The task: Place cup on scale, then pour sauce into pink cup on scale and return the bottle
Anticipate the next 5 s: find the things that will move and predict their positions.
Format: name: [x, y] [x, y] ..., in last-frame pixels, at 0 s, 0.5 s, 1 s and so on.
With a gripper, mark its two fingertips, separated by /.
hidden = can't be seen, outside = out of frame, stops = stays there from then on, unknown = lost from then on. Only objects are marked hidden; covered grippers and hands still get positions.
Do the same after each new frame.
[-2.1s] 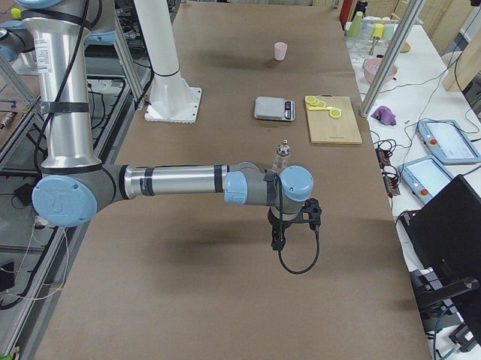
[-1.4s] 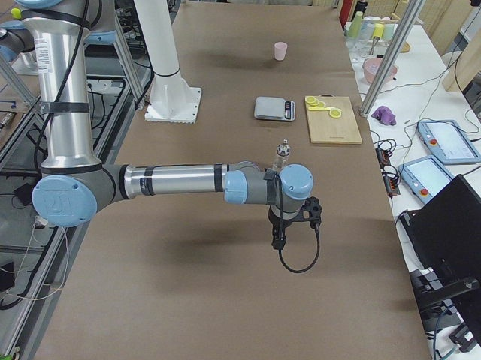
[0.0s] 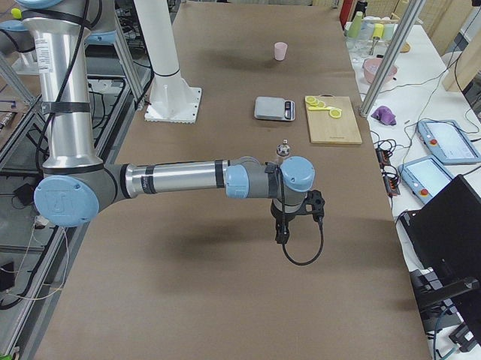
robot's left gripper: outside outside outside outside outside [280, 13]/[282, 19] [283, 30]/[285, 37] [280, 37]/[282, 44] [278, 41]/[279, 48] [278, 44]/[279, 49] [279, 48]/[279, 49]
robot's right gripper: [277, 214]/[278, 239] [281, 206]/[281, 232] [282, 204]/[283, 229] [278, 207]/[280, 232] [279, 205]/[280, 230] [278, 204]/[280, 229] stops

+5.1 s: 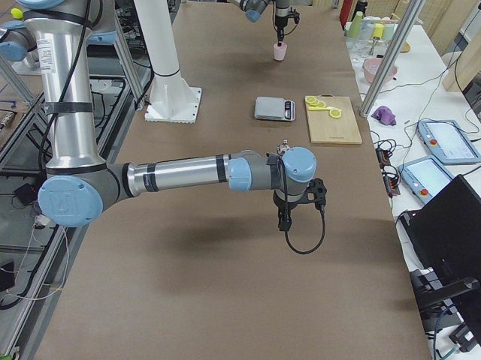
pink cup: [280, 51] [283, 58] [286, 64] [284, 74] [279, 84] [274, 95] [272, 97] [272, 97] [271, 97] [271, 97] hidden
robot's left gripper: [279, 48]/[279, 48] [287, 42]/[287, 42] [285, 57]/[285, 58] [279, 78]/[279, 79] [274, 89]/[274, 89] [271, 91]/[271, 92] [269, 93]/[269, 93] [267, 89]/[273, 94] [267, 75]/[275, 82] [268, 63]/[277, 70] [269, 55]/[278, 61]
robot's right gripper: [279, 201]/[281, 226] [279, 201]/[281, 226] [279, 203]/[280, 228] [278, 202]/[280, 227] [278, 203]/[280, 228] [278, 204]/[279, 229] [278, 204]/[279, 229] [278, 204]/[279, 229] [281, 194]/[284, 219] [281, 152]/[291, 174] [279, 126]/[293, 143]

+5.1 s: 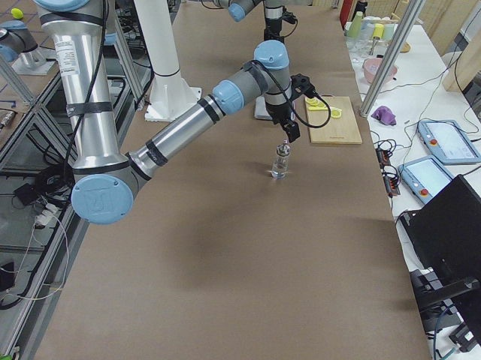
robot's right gripper: [277, 124]/[292, 141] [266, 128]/[278, 143] [261, 144]/[270, 161] [260, 148]/[269, 164] [262, 158]/[272, 172] [264, 156]/[274, 170] [270, 158]/[280, 172] [276, 156]/[285, 171] stops

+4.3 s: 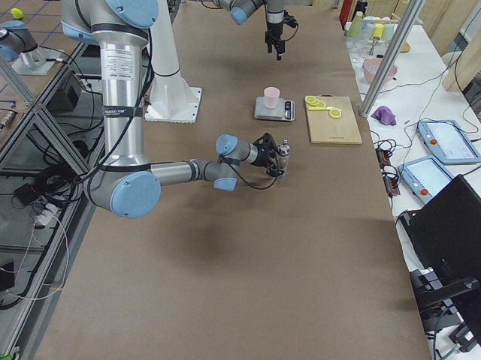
clear glass sauce bottle: [281, 161] [281, 161] [282, 161] [282, 159] [284, 155] [287, 148] [292, 137] [296, 127] [297, 120] [295, 114] [293, 112]
robot's left gripper: [270, 56]/[278, 62] [270, 56]/[278, 62] [270, 56]/[278, 62] [270, 56]/[278, 62] [270, 56]/[278, 62] [270, 55]/[279, 62] [275, 51]/[283, 58] [285, 41]/[290, 49] [291, 31]/[294, 40] [296, 21]/[297, 30] [296, 19]/[296, 29]
robot's right gripper: [276, 158]/[283, 173] [276, 157]/[284, 172] [278, 158]/[285, 172] [281, 159]/[286, 170] [283, 156]/[287, 167] [287, 146]/[292, 156] [292, 136]/[298, 146] [296, 130]/[303, 137] [300, 125]/[307, 129] [297, 122]/[305, 123] [291, 115]/[298, 115]

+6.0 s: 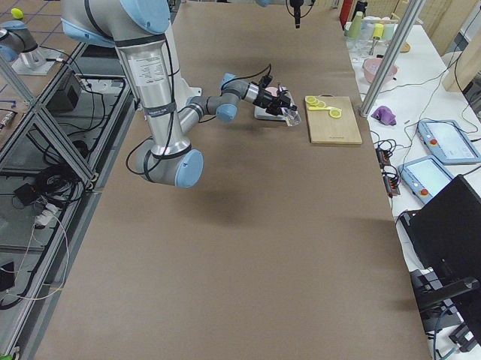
robot's right gripper: [290, 116]/[297, 110] [287, 115]/[293, 108] [288, 117]/[293, 109] [289, 117]/[294, 108] [290, 115]/[295, 105] [291, 113]/[296, 103] [291, 112]/[296, 100] [291, 111]/[296, 99] [291, 110]/[295, 99] [290, 112]/[294, 103] [289, 111]/[294, 104]

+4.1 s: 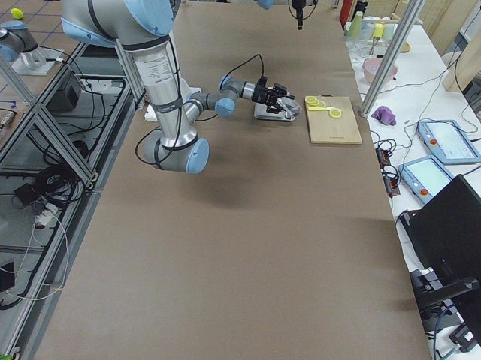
clear glass sauce bottle: [286, 105] [286, 104] [286, 103] [292, 102] [296, 106] [299, 112] [302, 118] [304, 131] [305, 145] [305, 156] [305, 162]
robot's left gripper: [299, 21]/[299, 31] [299, 21]/[300, 31] [300, 20]/[300, 31] [300, 20]/[300, 31] [300, 20]/[301, 30] [300, 20]/[300, 30] [298, 19]/[299, 30] [295, 14]/[293, 25] [290, 8]/[288, 18] stops
robot's right gripper: [291, 111]/[295, 100] [289, 112]/[294, 104] [289, 110]/[294, 104] [294, 111]/[300, 107] [298, 114]/[304, 112] [302, 121]/[308, 122] [304, 123]/[309, 128] [305, 133]/[309, 141] [307, 145]/[310, 155] [308, 158]/[310, 168] [307, 164]/[309, 175]

